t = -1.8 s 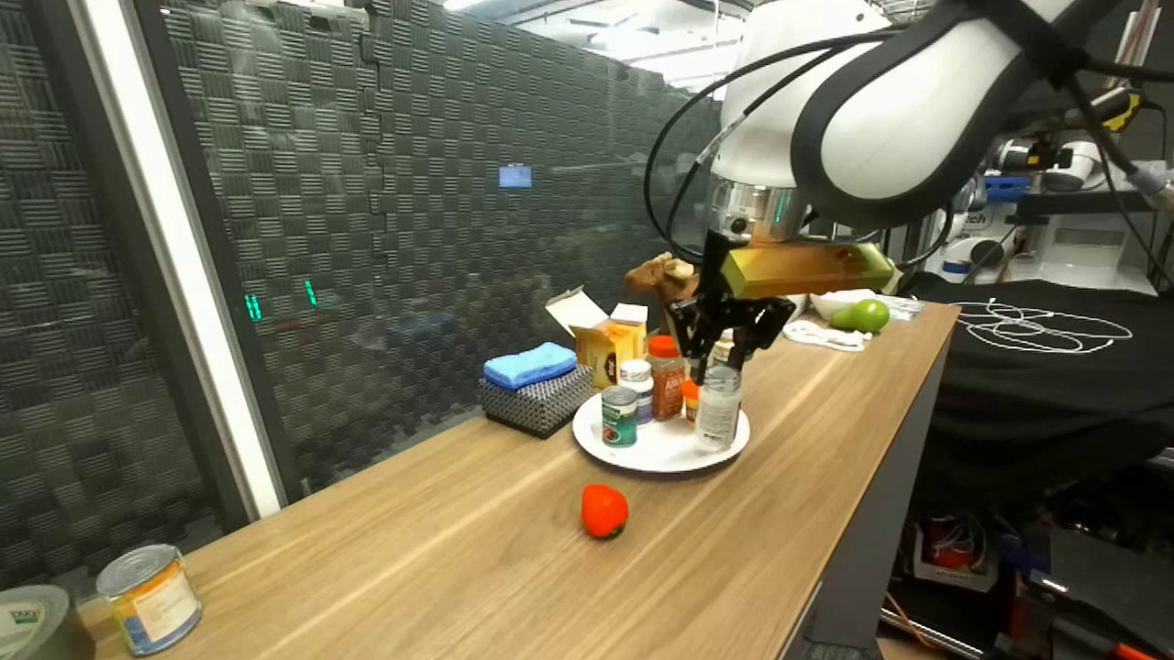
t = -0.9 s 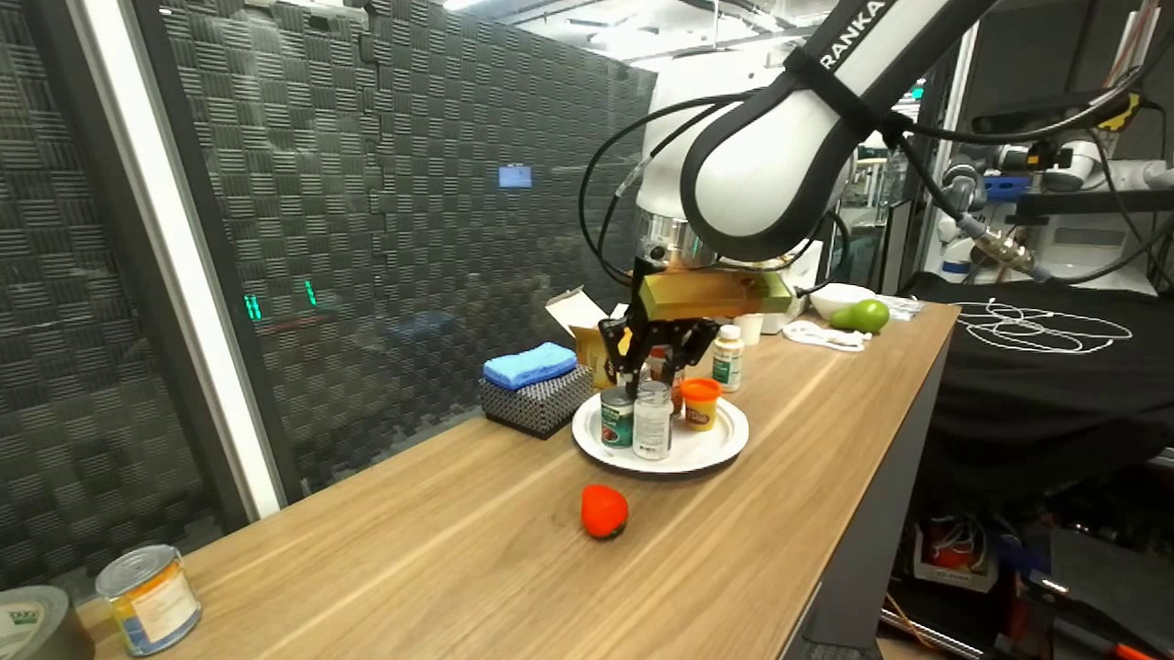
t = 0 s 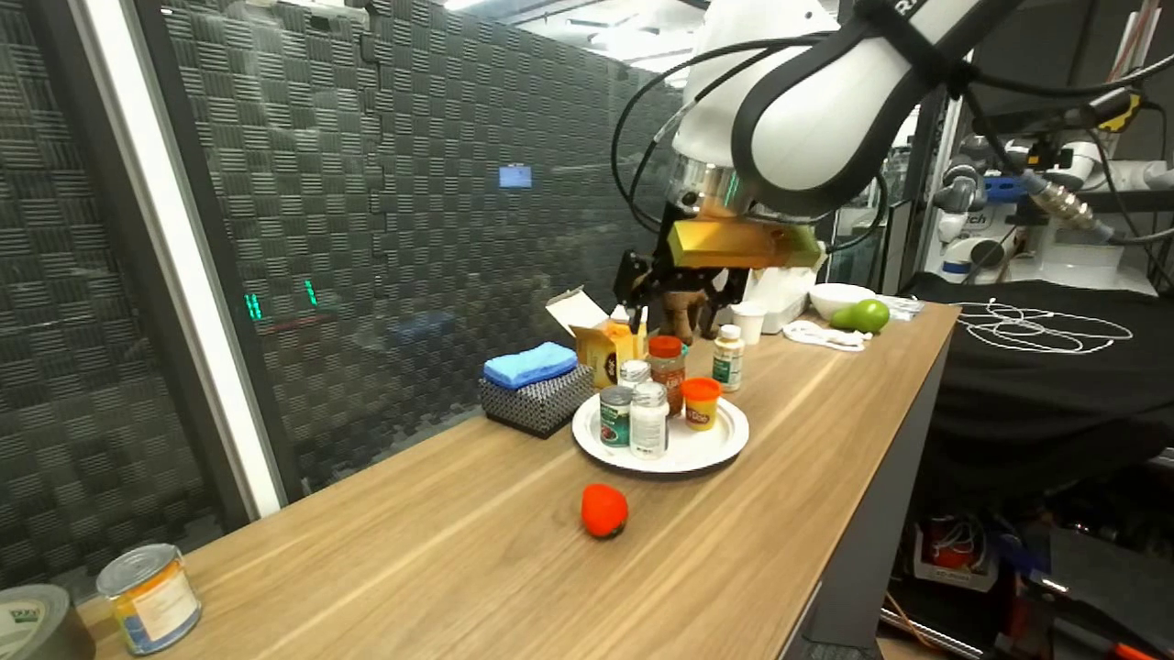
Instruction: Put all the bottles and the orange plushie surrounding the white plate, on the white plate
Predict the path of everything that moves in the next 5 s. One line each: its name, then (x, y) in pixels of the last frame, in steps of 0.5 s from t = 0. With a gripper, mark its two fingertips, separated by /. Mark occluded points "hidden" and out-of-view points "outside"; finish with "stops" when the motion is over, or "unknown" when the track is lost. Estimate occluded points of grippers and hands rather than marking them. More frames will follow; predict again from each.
white-capped bottle with green label: (726, 359) (726, 359) (726, 359) (726, 359) (726, 359) (726, 359) (723, 342) (717, 336) (712, 354) (707, 378) (701, 399)
gripper: (701, 329)/(636, 331) (751, 309)/(686, 310) (759, 318)/(697, 321) (750, 321)/(690, 323) (751, 334)/(700, 334) (739, 335)/(719, 335) (735, 319)/(715, 320) (730, 301)/(706, 303) (718, 326)/(692, 329) (716, 359)/(691, 361) (714, 365)/(691, 367)

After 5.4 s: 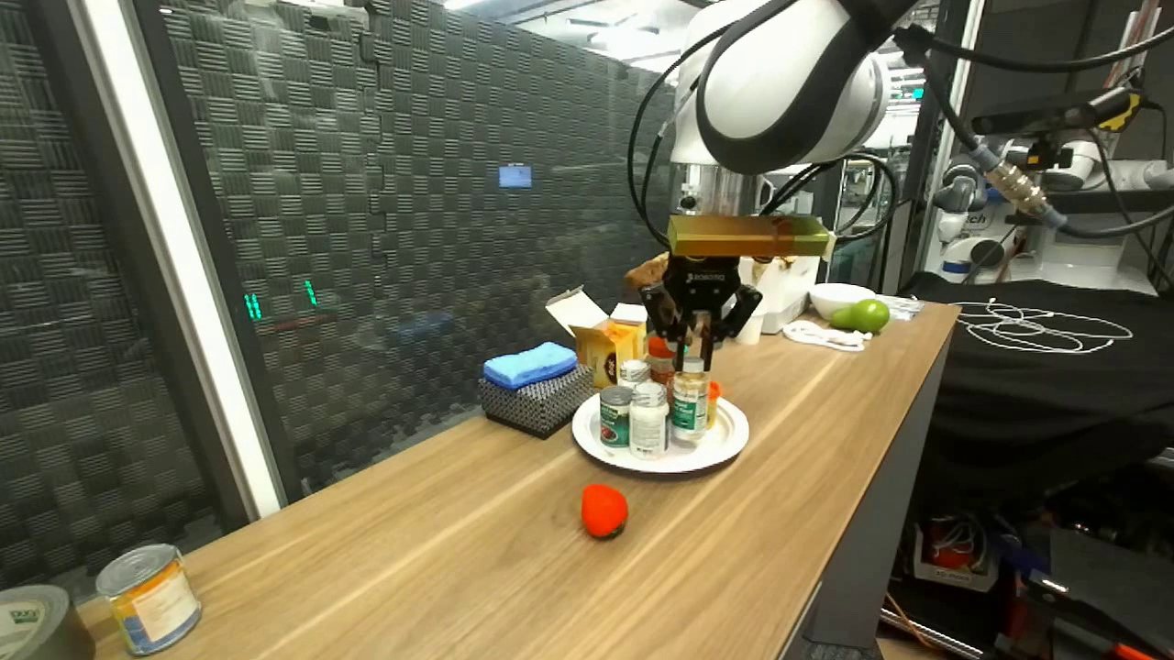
green tub with teal lid: hidden hidden hidden (673, 359) (673, 359) (673, 359) (673, 359) (673, 359) (673, 359) (693, 346) (736, 354)
gripper: (703, 368)/(681, 369) (685, 363)/(663, 364) (682, 372)/(652, 374) (687, 322)/(620, 324) (718, 275)/(655, 275) (724, 288)/(669, 287) (711, 318)/(659, 316) (695, 351)/(643, 350) (682, 360)/(644, 359) (699, 342)/(672, 341) (746, 348)/(714, 347)

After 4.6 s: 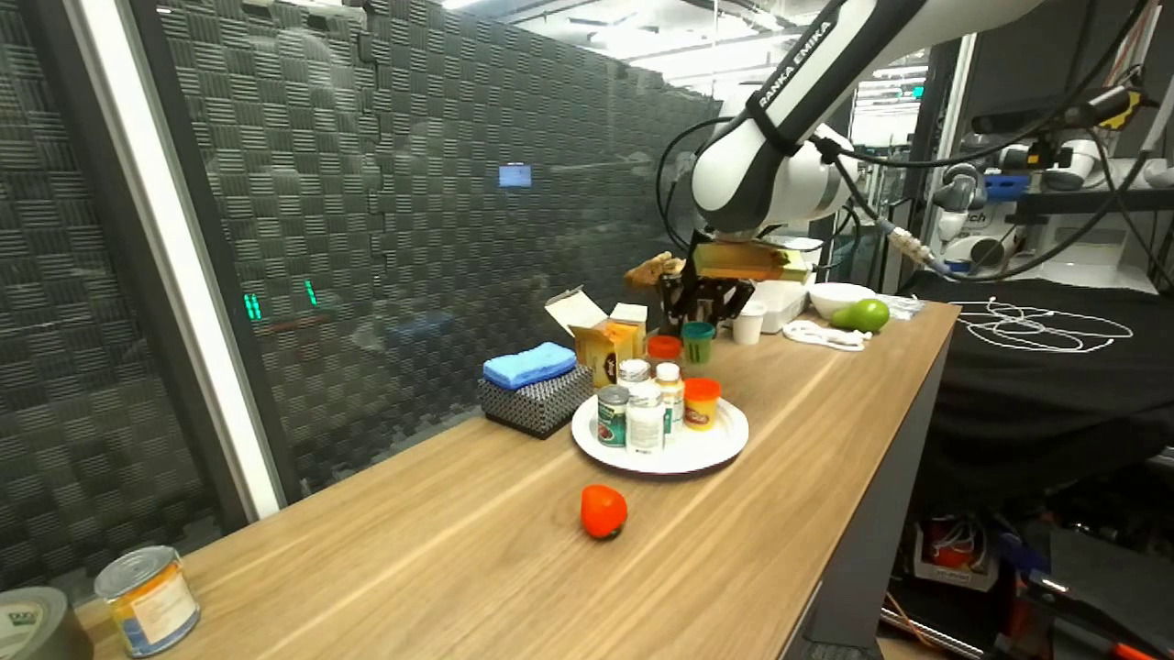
green tub with teal lid: (697, 343) (744, 359) (759, 411) (739, 423) (719, 425) (706, 425) stops
gripper: (707, 339)/(679, 338) (756, 354)/(723, 353) (767, 403)/(731, 403) (744, 414)/(709, 414) (716, 410)/(681, 409) (712, 416)/(679, 415) (733, 411)/(678, 413) (760, 369)/(702, 375) (765, 448)/(684, 465) (683, 516)/(591, 547) (658, 496)/(583, 533)

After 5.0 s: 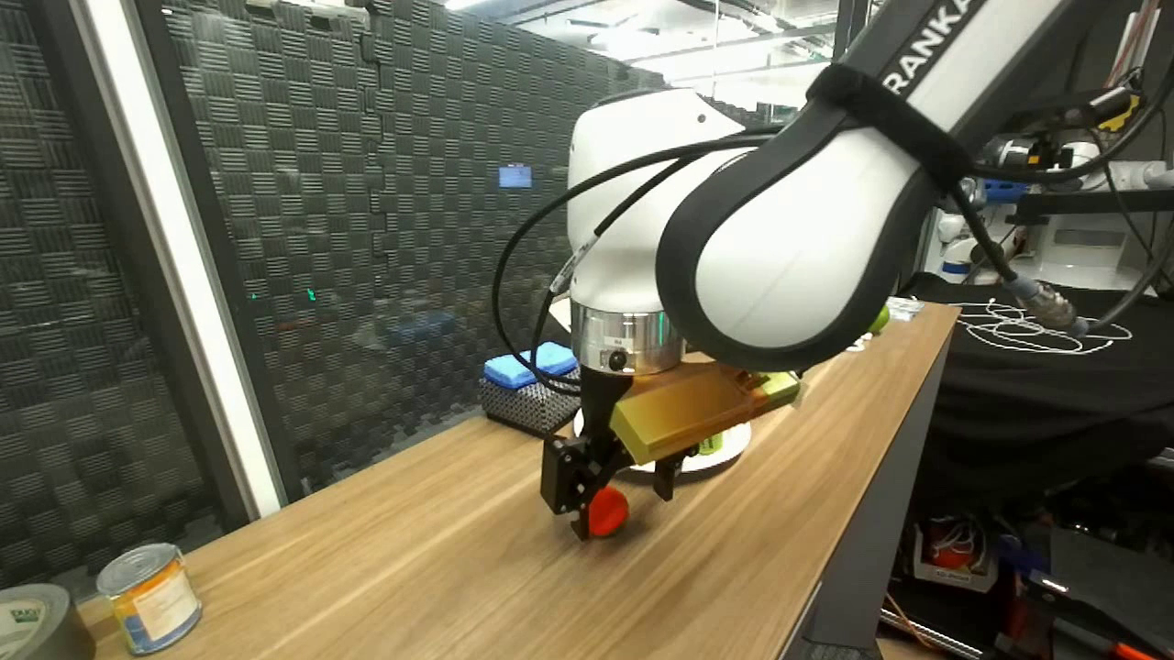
red-orange strawberry plushie: (604, 511) (604, 511) (605, 511) (608, 511) (609, 510) (607, 498) (617, 442) (663, 436) (681, 429) (686, 432) (682, 440)
gripper: (658, 496)/(583, 533) (654, 471)/(583, 503) (652, 479)/(581, 509) (650, 487)/(584, 516) (629, 508)/(592, 525) (627, 500)/(590, 515) (636, 445)/(596, 453) (686, 440)/(646, 446) (702, 435)/(664, 439) (708, 436)/(668, 441) (730, 424)/(659, 432)

